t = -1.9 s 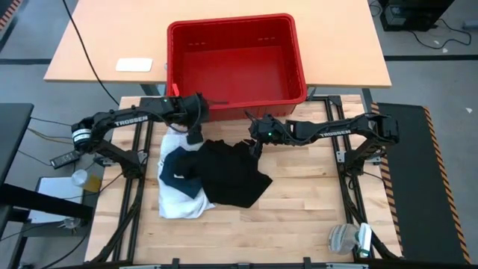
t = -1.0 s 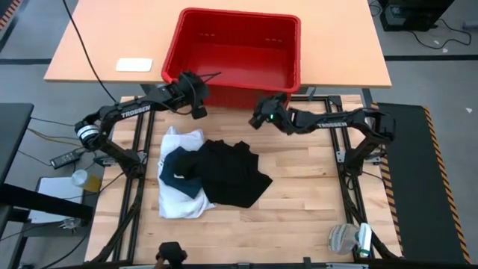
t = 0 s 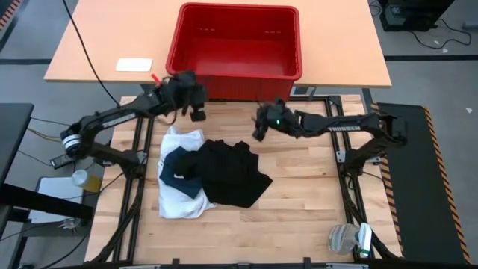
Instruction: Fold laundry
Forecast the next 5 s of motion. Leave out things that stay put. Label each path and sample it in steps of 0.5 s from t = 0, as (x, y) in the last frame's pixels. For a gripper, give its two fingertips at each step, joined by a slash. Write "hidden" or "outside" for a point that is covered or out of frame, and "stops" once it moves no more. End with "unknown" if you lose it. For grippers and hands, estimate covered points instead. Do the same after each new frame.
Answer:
black t-shirt: (226, 173) (226, 173) (226, 173) (226, 173) (227, 173) (217, 181) (209, 188) (209, 186) (210, 183) (214, 185) (218, 188)
robot's left gripper: (207, 89)/(209, 96) (209, 151)/(209, 159) (209, 169)/(208, 181) (209, 159)/(209, 160) (196, 155)/(196, 155) (173, 179)/(173, 179) (161, 193)/(161, 193) (171, 171)/(171, 171) (178, 144)/(178, 145) (187, 151)/(187, 156) (183, 164)/(183, 169)
robot's right gripper: (252, 117)/(257, 109) (250, 157)/(253, 147) (250, 166)/(253, 156) (251, 174)/(254, 163) (252, 184)/(253, 173) (241, 188)/(242, 175) (235, 196)/(234, 180) (245, 201)/(244, 200) (262, 185)/(262, 182) (240, 205)/(239, 192) (224, 222)/(223, 207)

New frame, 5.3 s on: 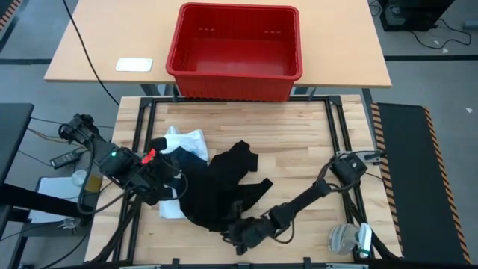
black t-shirt: (218, 188) (219, 185) (220, 182) (226, 178) (232, 174) (232, 174) (230, 182) (239, 197) (245, 205) stops
robot's left gripper: (180, 163)/(181, 168) (180, 166)/(181, 176) (193, 194)/(191, 205) (210, 198)/(209, 208) (225, 198)/(223, 204) (225, 184)/(223, 189) (210, 192)/(210, 192) (194, 217)/(194, 217) (195, 235)/(195, 235) (207, 220)/(206, 220) (215, 200)/(209, 210)
robot's right gripper: (220, 233)/(219, 219) (229, 225)/(229, 221) (248, 194)/(248, 193) (288, 171)/(288, 171) (283, 173)/(283, 173) (281, 175)/(281, 175) (284, 193)/(284, 192) (288, 233)/(288, 232) (285, 251)/(284, 251) (279, 234)/(278, 233) (287, 230)/(288, 228)

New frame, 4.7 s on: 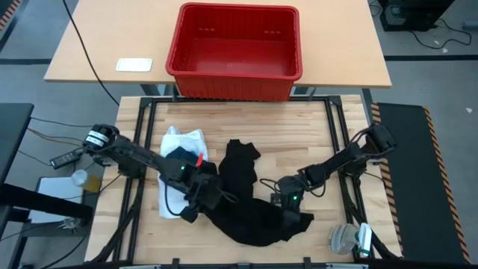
black t-shirt: (245, 203) (244, 202) (243, 202) (242, 201) (241, 201) (241, 201) (239, 201) stops
robot's left gripper: (212, 209)/(209, 213) (215, 196)/(208, 206) (209, 202)/(204, 213) (200, 207)/(196, 216) (198, 200)/(195, 207) (195, 203)/(195, 203) (192, 177)/(192, 178) (190, 162)/(190, 162) (193, 166)/(193, 166) (191, 169)/(191, 169) (190, 169)/(190, 169)
robot's right gripper: (282, 231)/(282, 230) (289, 227)/(290, 226) (275, 195)/(276, 192) (272, 167)/(275, 161) (267, 168)/(269, 162) (265, 171)/(268, 165) (258, 202)/(259, 194) (249, 235)/(249, 227) (253, 253)/(252, 246) (256, 258)/(256, 242) (261, 258)/(260, 244)

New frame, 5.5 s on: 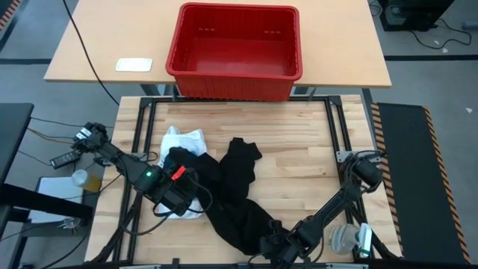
black t-shirt: (236, 200) (231, 193) (229, 171) (226, 128) (221, 103) (225, 101) (230, 118) (235, 139) (247, 87) (255, 74) (260, 73)
robot's left gripper: (192, 169)/(192, 169) (183, 161)/(183, 161) (176, 135)/(176, 135) (148, 79)/(148, 80) (127, 43)/(128, 43) (131, 41)/(132, 42) (143, 49)/(143, 49) (146, 45)/(146, 45) (127, 14)/(128, 14) (121, 0)/(122, 1) (168, 22)/(168, 23)
robot's right gripper: (265, 251)/(265, 250) (283, 228)/(283, 227) (306, 171)/(306, 171) (328, 111)/(329, 111) (337, 72)/(337, 72) (341, 45)/(341, 45) (309, 119)/(309, 118) (301, 85)/(301, 84) (376, 12)/(377, 11) outside (376, 8)/(377, 7)

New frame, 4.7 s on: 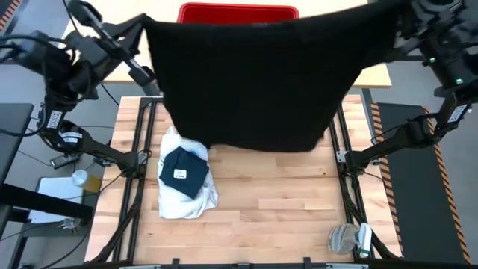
black t-shirt: (258, 80) (261, 69) (264, 58) (266, 64) (265, 96) (265, 129) (273, 86) (261, 77) (250, 127) (242, 156) (240, 170)
robot's left gripper: (144, 14)/(145, 15) (180, 22)/(181, 23) outside outside (143, 91)/(143, 92) (151, 23)/(152, 24) outside (167, 40)/(167, 40) (191, 133)/(190, 133) (201, 185)/(200, 185) (198, 224)/(198, 224)
robot's right gripper: outside (371, 6)/(372, 5) outside outside (432, 62)/(431, 60) (402, 3)/(403, 2) outside (363, 5)/(364, 4) (323, 100)/(323, 99) (314, 159)/(314, 158) (304, 209)/(304, 208)

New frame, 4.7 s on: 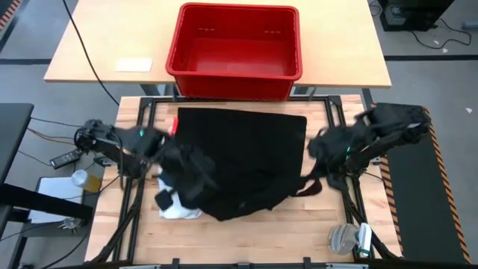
black t-shirt: (240, 161) (239, 176) (239, 181) stops
robot's left gripper: (201, 200)/(201, 200) (195, 236)/(194, 237) (190, 239)/(190, 239) (200, 239)/(195, 248) (201, 251)/(191, 266) (207, 213)/(208, 225) (205, 200)/(206, 208) (205, 189)/(208, 196) (208, 195)/(210, 202) (210, 199)/(210, 199) (223, 227)/(223, 227)
robot's right gripper: (311, 179)/(311, 179) (298, 222)/(298, 220) (289, 231)/(289, 230) (289, 243)/(289, 234) (291, 246)/(290, 231) (249, 220)/(252, 206) (251, 218)/(254, 204) (252, 220)/(255, 206) (252, 220)/(255, 206) (252, 220)/(255, 206) (240, 218)/(242, 204)

